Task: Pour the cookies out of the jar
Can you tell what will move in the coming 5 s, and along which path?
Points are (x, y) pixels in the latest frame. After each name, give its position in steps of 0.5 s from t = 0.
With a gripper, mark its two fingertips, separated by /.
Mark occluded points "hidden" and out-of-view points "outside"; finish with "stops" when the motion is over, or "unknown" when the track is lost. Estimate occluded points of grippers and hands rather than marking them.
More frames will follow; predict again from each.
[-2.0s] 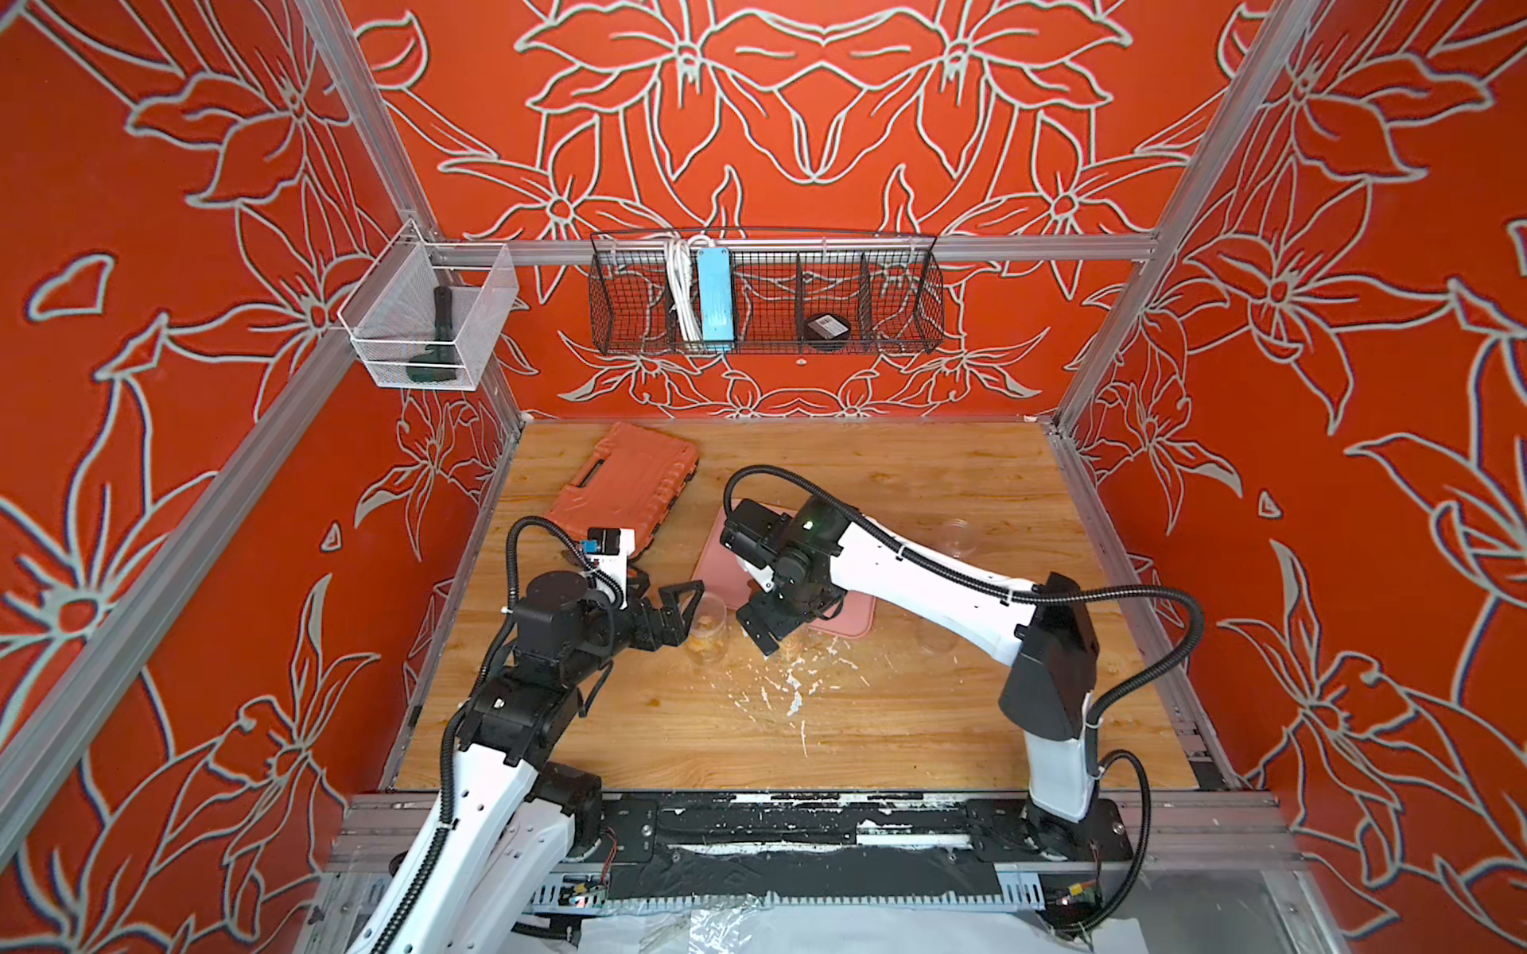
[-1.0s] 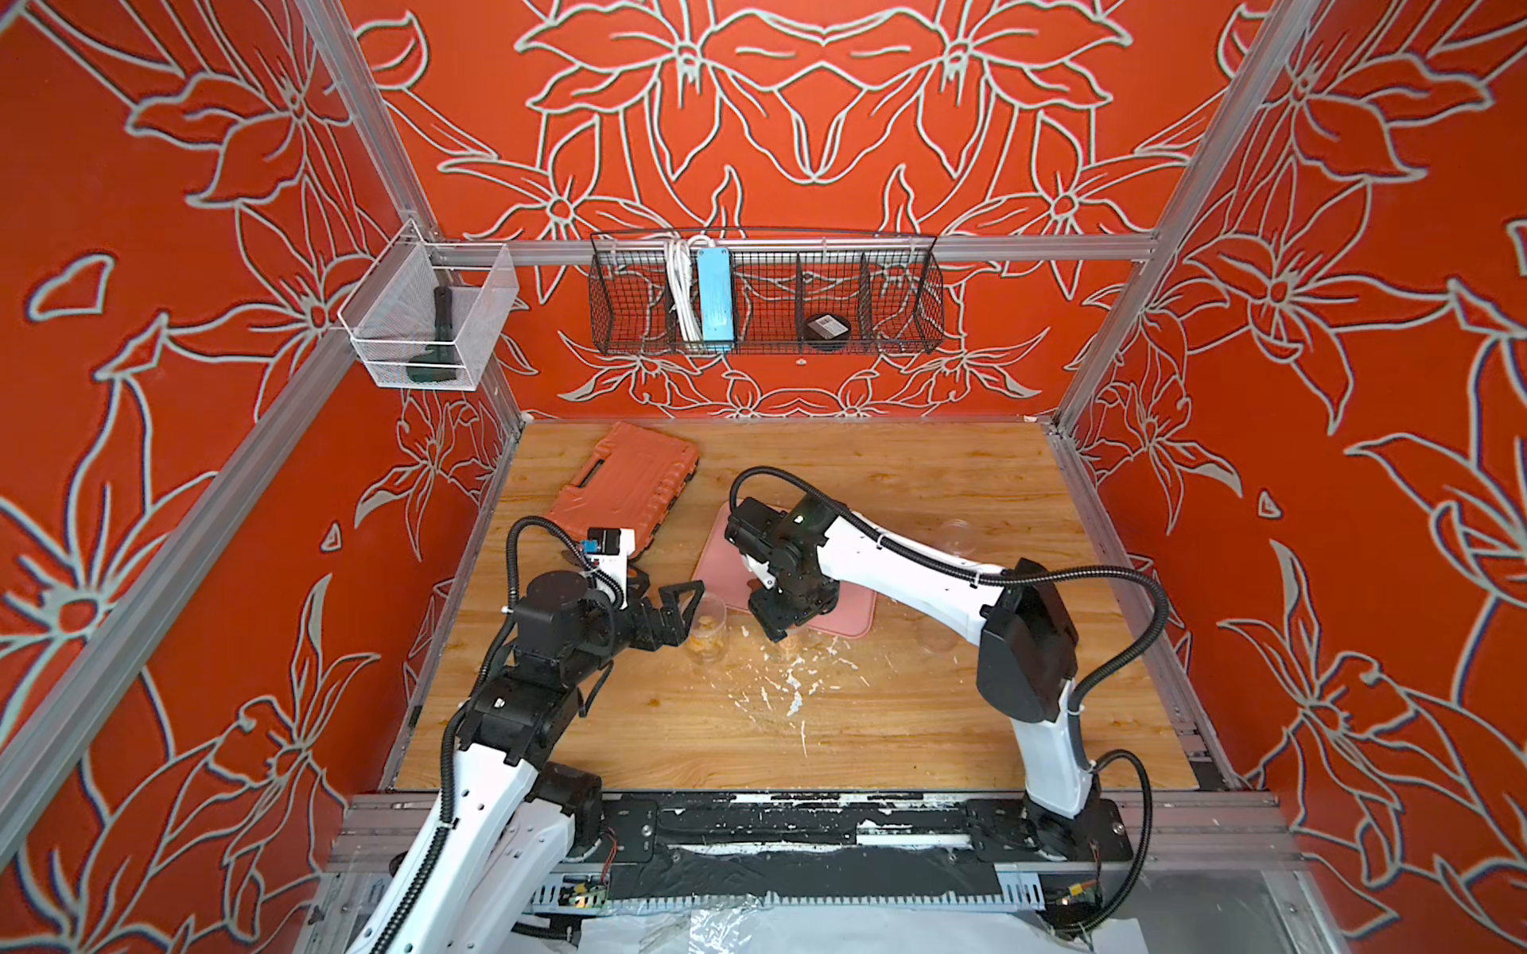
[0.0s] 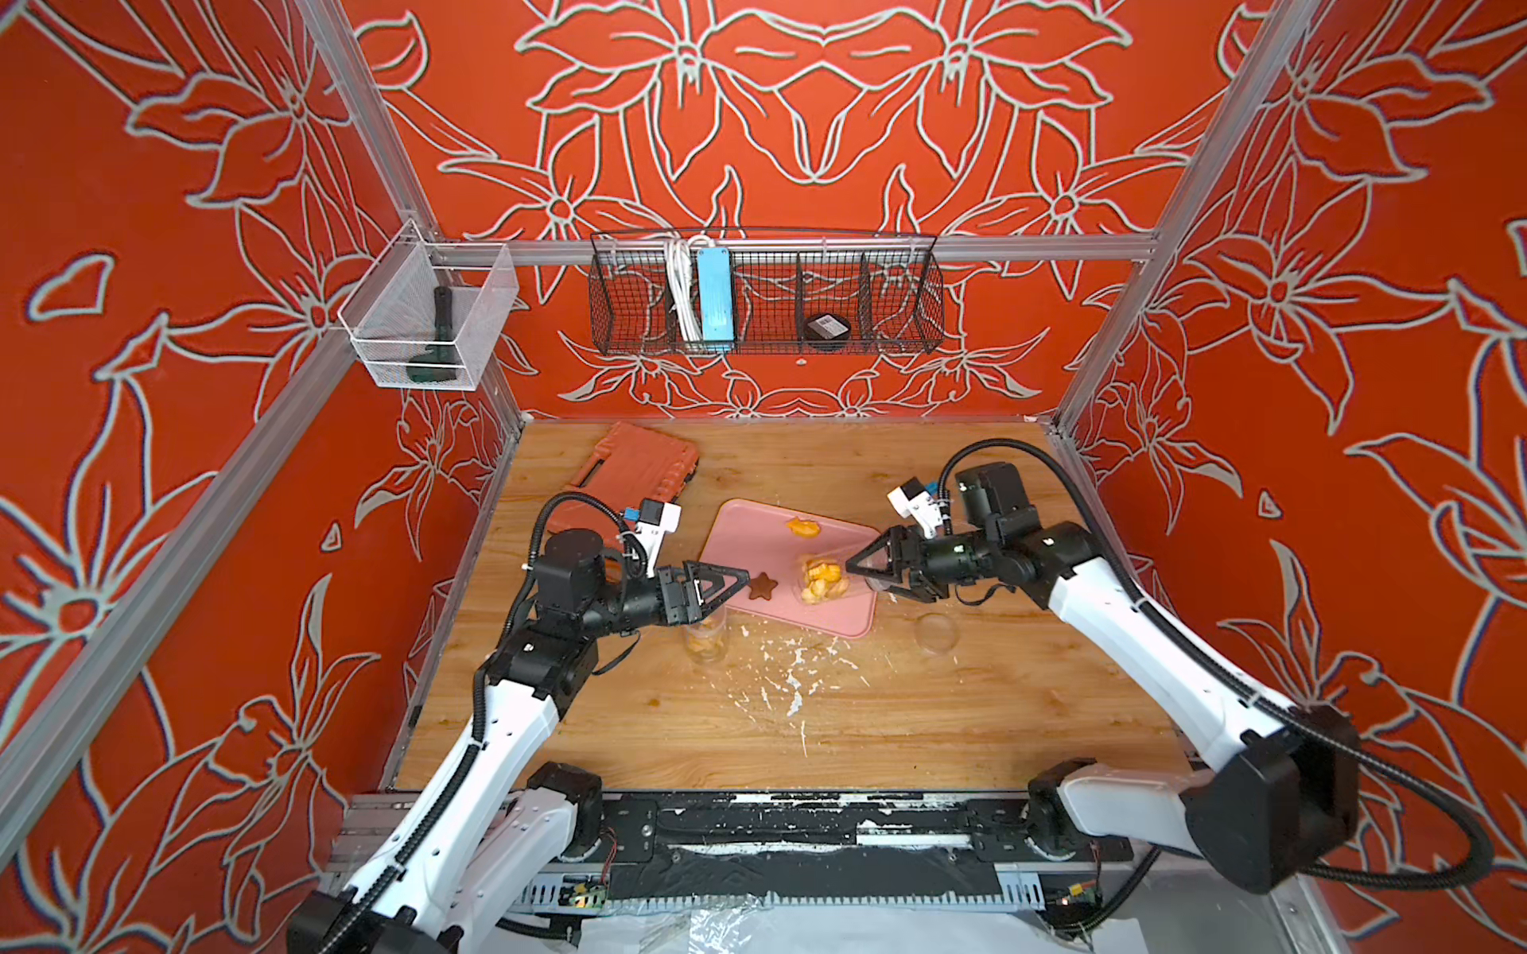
clear plastic cookie jar: (830, 575) (812, 525) (790, 560) (785, 568) stops
clear round jar lid: (861, 565) (854, 520) (834, 548) (830, 553) (828, 553) (828, 553) (829, 556) (835, 568) stops
batch of orange cookies: (821, 580) (796, 528) (767, 569) (761, 577) stops
robot's left gripper: (724, 582)/(747, 578) (758, 594)/(758, 578) (770, 585)/(763, 569) (774, 588)/(768, 572) (775, 588)/(770, 571) (776, 584)/(774, 569) (774, 587)/(772, 574) stops
robot's right gripper: (848, 565)/(869, 580) (839, 521)/(838, 539) (812, 558)/(811, 572) (812, 559)/(811, 571) (809, 559)/(810, 571) (808, 559)/(810, 570) (820, 545)/(824, 564) (827, 560)/(828, 580) (819, 575)/(820, 595) stops

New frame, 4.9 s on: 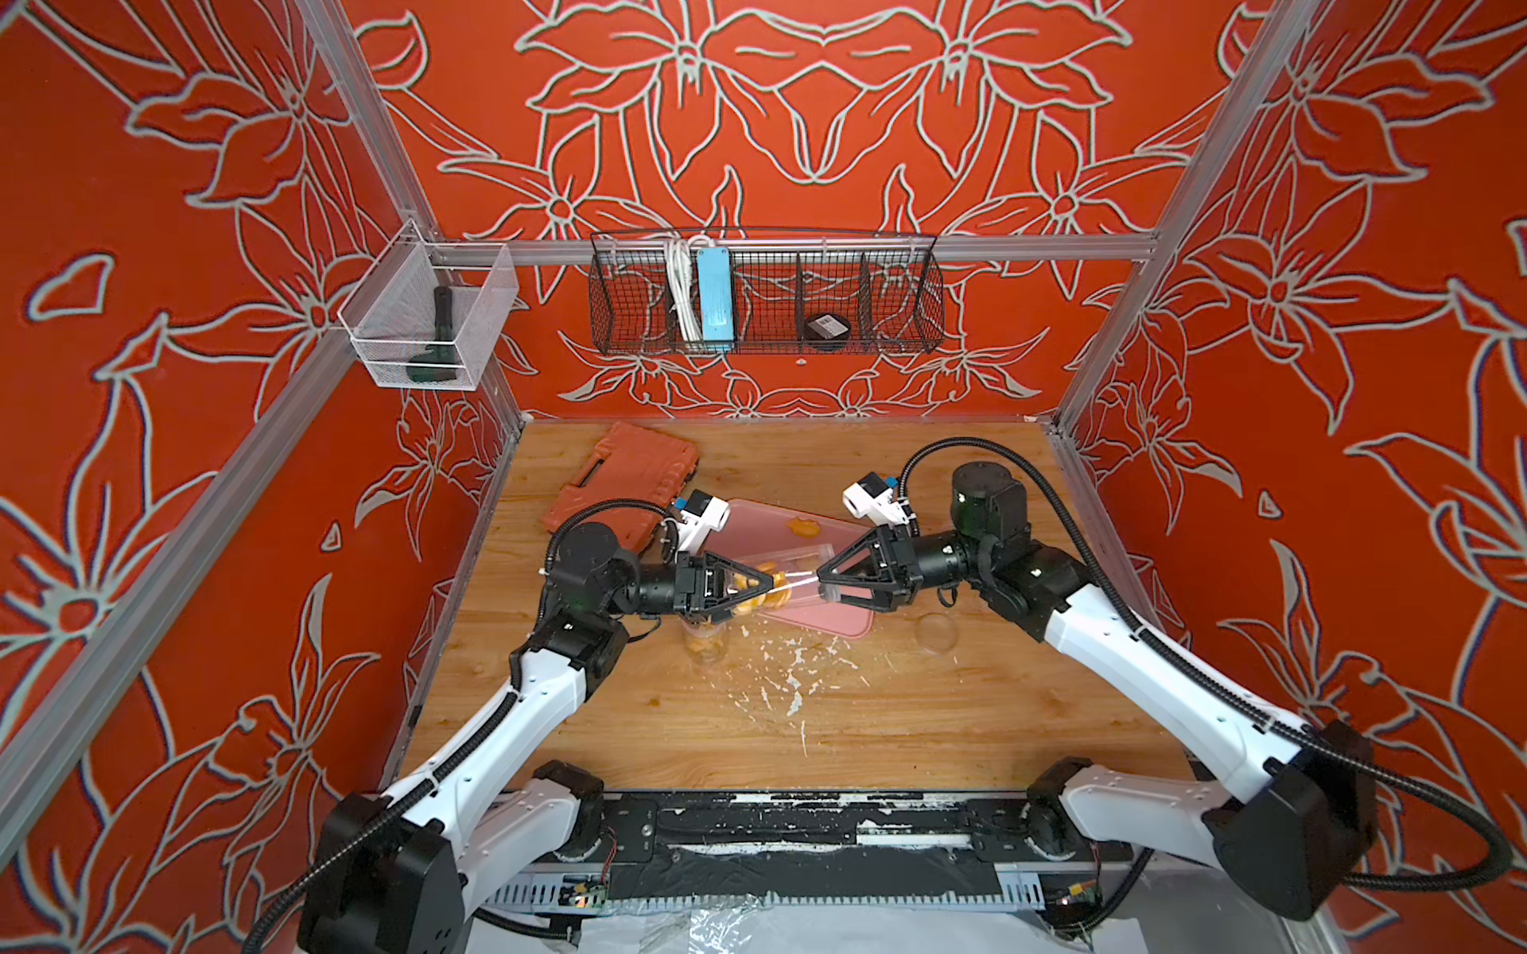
clear round jar lid: (833, 570) (833, 570) (833, 568) (833, 566) (833, 562) (835, 557) (839, 560) (842, 565) (845, 568) (864, 560) (873, 580)
robot's right gripper: (819, 576)/(820, 594) (820, 578)/(820, 593) (817, 573)/(818, 589) (819, 567)/(819, 583) (818, 564)/(817, 574) (822, 568)/(816, 561) (830, 582)/(819, 552) (835, 593)/(823, 548) (835, 593)/(824, 545) (852, 589)/(851, 539) (856, 595)/(873, 567)

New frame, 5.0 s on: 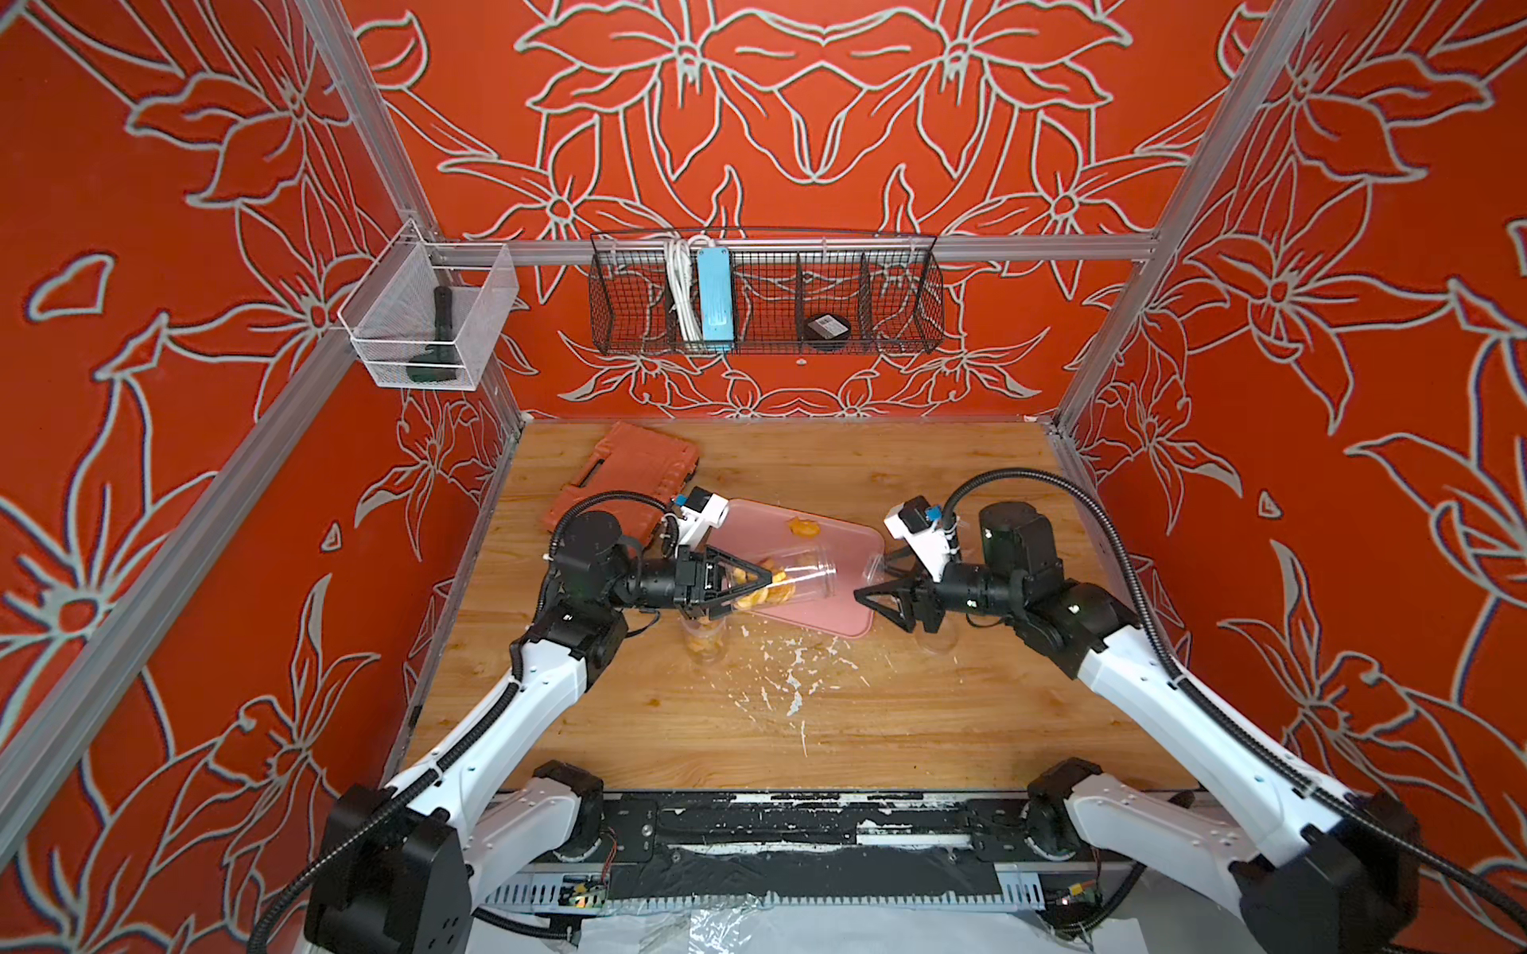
clear plastic cookie jar: (783, 577) (779, 580) (777, 580) (776, 579) (779, 563) (776, 545) (766, 541) (754, 545) (752, 542) (756, 536) (772, 523)
clear round jar lid: (873, 580) (892, 649) (903, 673) (911, 692) stops
batch of orange cookies: (761, 584) (758, 587) (756, 587) (754, 586) (758, 571) (768, 559) (787, 563) (809, 575) stops
robot's left gripper: (768, 593)/(768, 581) (766, 592)/(766, 581) (763, 596)/(763, 585) (763, 594)/(765, 581) (768, 578)/(774, 564) (760, 562)/(769, 546) (752, 561)/(767, 546) (746, 561)/(764, 547) (730, 541)/(754, 531) (724, 546)/(757, 548) (744, 518)/(774, 519)
robot's right gripper: (856, 595)/(873, 567) (882, 677)/(918, 670) (891, 692)/(929, 686) (880, 683)/(937, 675) (889, 669)/(944, 660) (891, 671)/(947, 661) (891, 672)/(946, 661) (891, 672)/(946, 662) (891, 664)/(945, 653) (893, 644)/(943, 635) (894, 608)/(944, 604)

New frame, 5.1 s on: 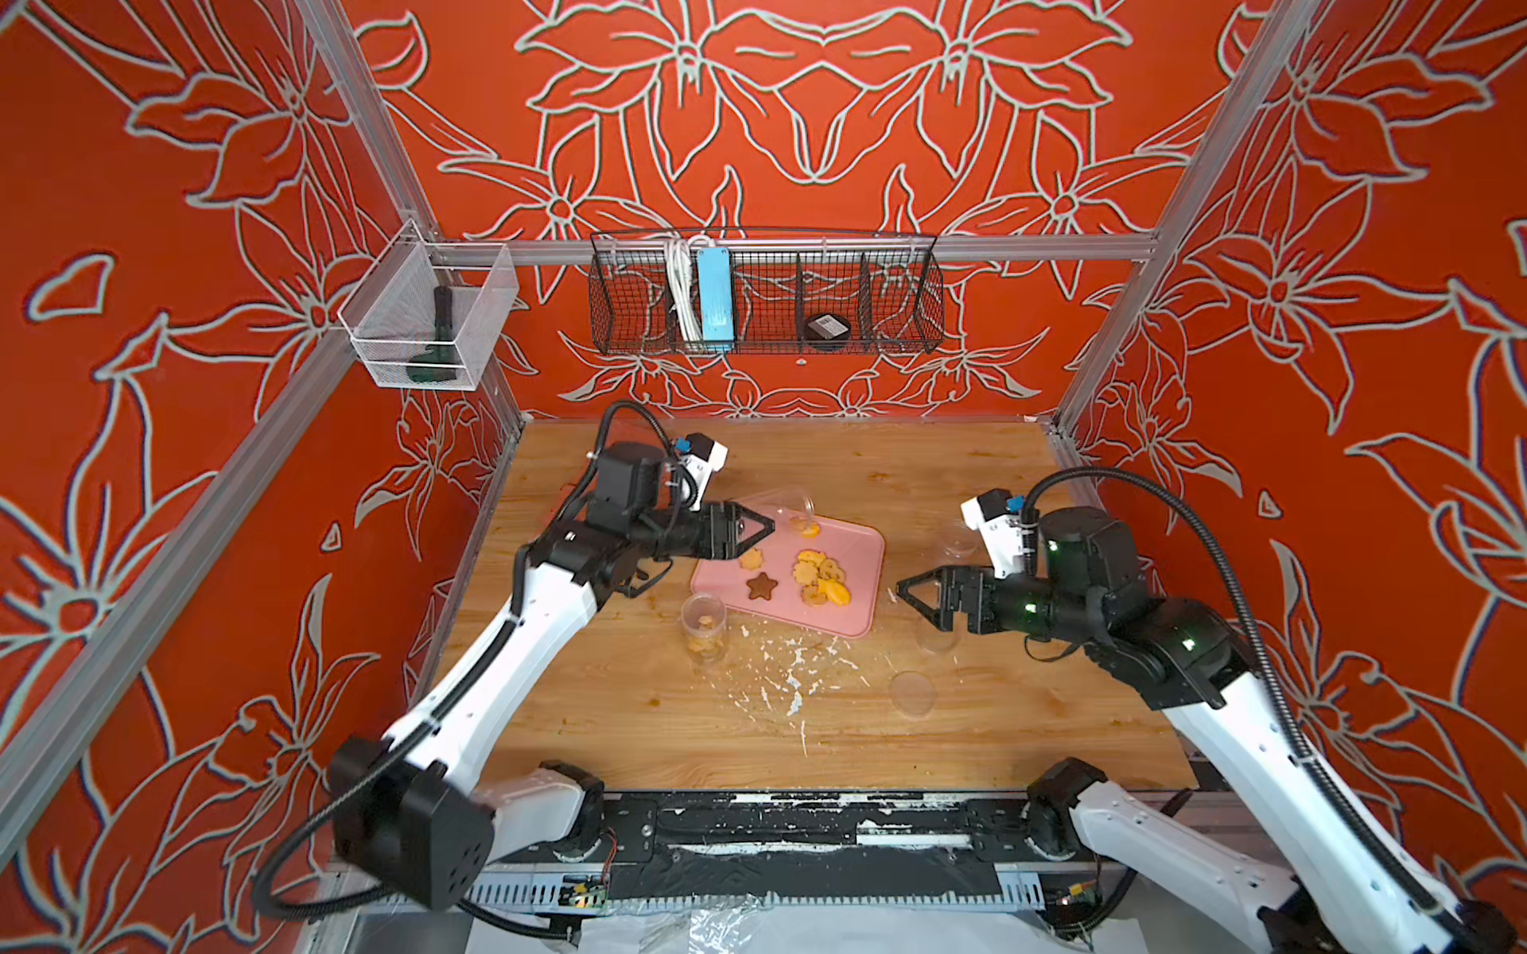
clear plastic cookie jar: (775, 520) (783, 575) (783, 578) (785, 585) (785, 590) (792, 596) (826, 620) (860, 644) (877, 664) (868, 680) (884, 686)
robot's left gripper: (746, 526)/(772, 527) (763, 582)/(768, 588) (765, 590)/(766, 598) (771, 598)/(771, 607) (773, 597)/(773, 607) (772, 594)/(775, 608) (738, 592)/(763, 601) (654, 570)/(708, 582) (647, 583)/(702, 592) stops
robot's right gripper: (898, 588)/(944, 586) (863, 565)/(882, 580) (833, 578)/(837, 589) (815, 582)/(819, 592) (812, 583)/(814, 591) (811, 586)/(815, 592) (865, 567)/(878, 573) (886, 619)/(914, 617) (874, 663)/(907, 649) (864, 677)/(896, 659) (881, 676)/(915, 657)

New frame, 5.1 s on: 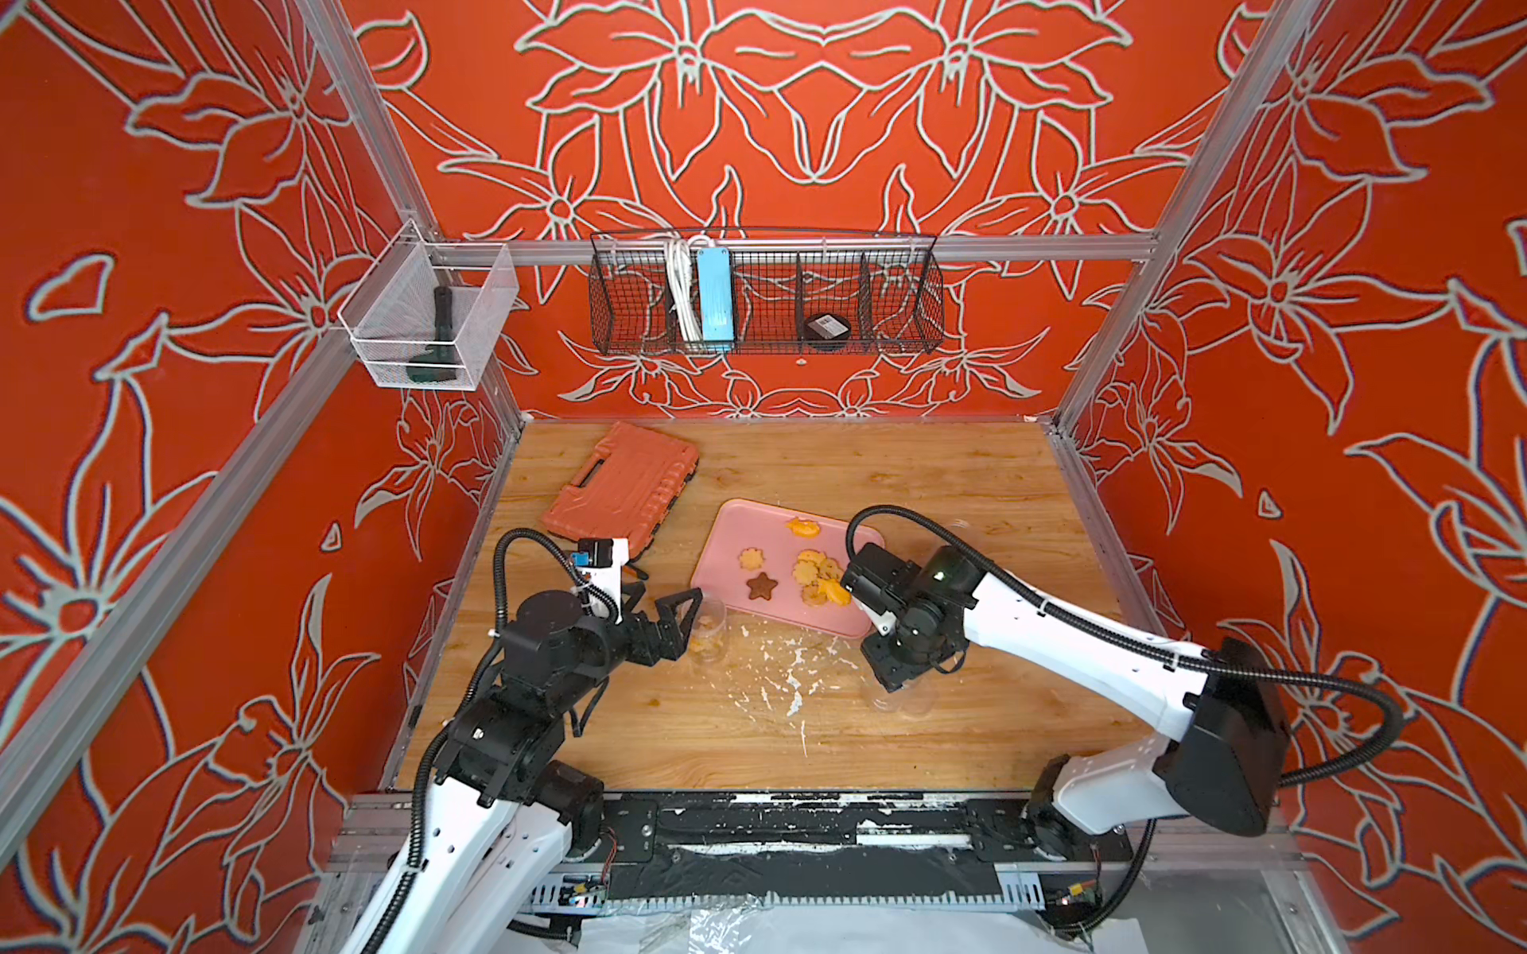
clear plastic cookie jar: (704, 627) (704, 627) (704, 627) (704, 627) hidden hidden hidden hidden hidden (816, 565) (808, 553)
robot's left gripper: (644, 585)/(699, 592) (643, 586)/(698, 592) (643, 585)/(698, 591) (645, 587)/(699, 592) (612, 606)/(660, 586) (583, 632)/(628, 609) (576, 635)/(624, 613) (576, 635)/(625, 614) (579, 635)/(628, 615) (676, 626)/(710, 605) (748, 623)/(760, 603)
robot's right gripper: (881, 676)/(915, 657) (870, 685)/(902, 665) (865, 690)/(901, 667) (842, 665)/(898, 631) (735, 655)/(784, 611) (678, 651)/(726, 605) (679, 654)/(723, 613) (689, 643)/(722, 615) (701, 638)/(733, 612) (800, 569)/(835, 561) (819, 552)/(838, 562)

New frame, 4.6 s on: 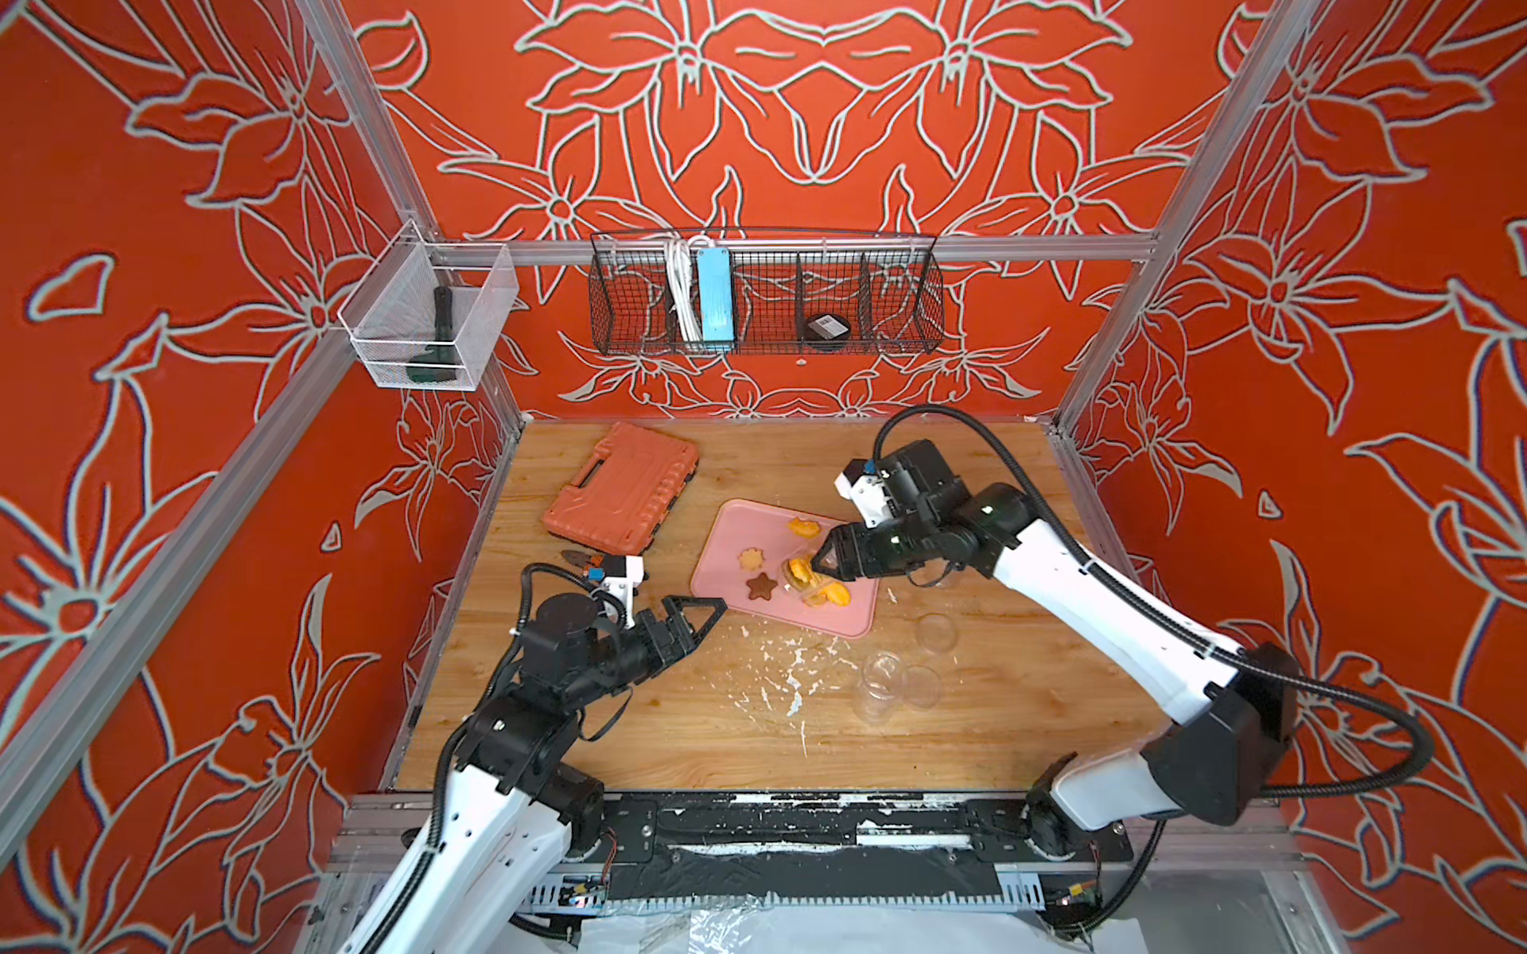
clear plastic cookie jar: (816, 565) (806, 550) (797, 534) (785, 538) (777, 543) (772, 540) (763, 541) (760, 541) (756, 541) (740, 544) (743, 552)
clear round jar lid: hidden hidden (837, 525) (825, 525) (817, 529) (810, 525) (795, 528) (798, 596) (802, 680) stops
robot's left gripper: (694, 628)/(724, 605) (756, 617)/(763, 599) (772, 591)/(767, 577) (775, 581)/(771, 564) (767, 567)/(763, 546) (763, 566)/(761, 547) (745, 568)/(746, 546) (743, 565)/(746, 544) (735, 563)/(738, 542) (714, 563)/(720, 547) (719, 570)/(726, 552)
robot's right gripper: (812, 566)/(846, 563) (816, 545)/(832, 555) (813, 539)/(818, 553) (801, 545)/(804, 559) (794, 544)/(798, 557) (788, 539)/(792, 553) (772, 542)/(781, 560) (785, 530)/(795, 550) (795, 530)/(810, 549) (817, 580)/(850, 577) (855, 628)/(889, 622)

